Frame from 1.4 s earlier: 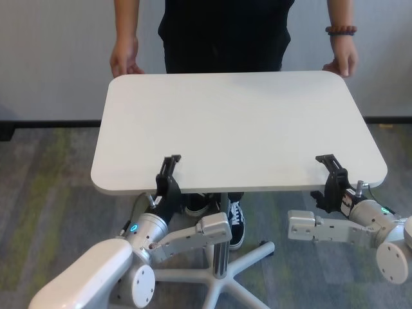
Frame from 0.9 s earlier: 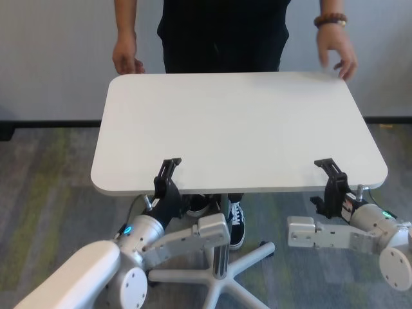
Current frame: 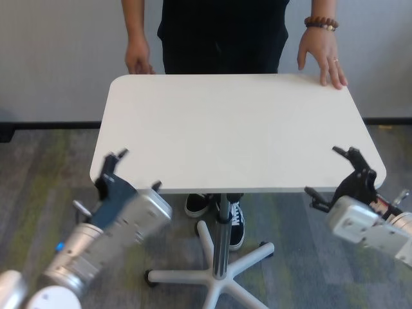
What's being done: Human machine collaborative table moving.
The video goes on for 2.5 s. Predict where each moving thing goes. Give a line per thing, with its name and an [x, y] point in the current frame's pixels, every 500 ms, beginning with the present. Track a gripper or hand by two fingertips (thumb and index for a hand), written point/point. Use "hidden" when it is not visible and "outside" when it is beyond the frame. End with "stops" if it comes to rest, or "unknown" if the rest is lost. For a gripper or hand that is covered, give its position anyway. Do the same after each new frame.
left gripper: [126, 151]/[159, 183] [111, 145]/[156, 169] [133, 170]/[174, 191] [122, 186]/[164, 213] [104, 196]/[146, 227] [105, 195]/[148, 226]
right gripper: [333, 148]/[306, 189] [352, 130]/[311, 166] [329, 142]/[291, 176] [317, 154]/[281, 192] [321, 164]/[283, 207] [321, 164]/[284, 207]
hand on the left: [153, 73]/[144, 79] [146, 70]/[138, 76] stops

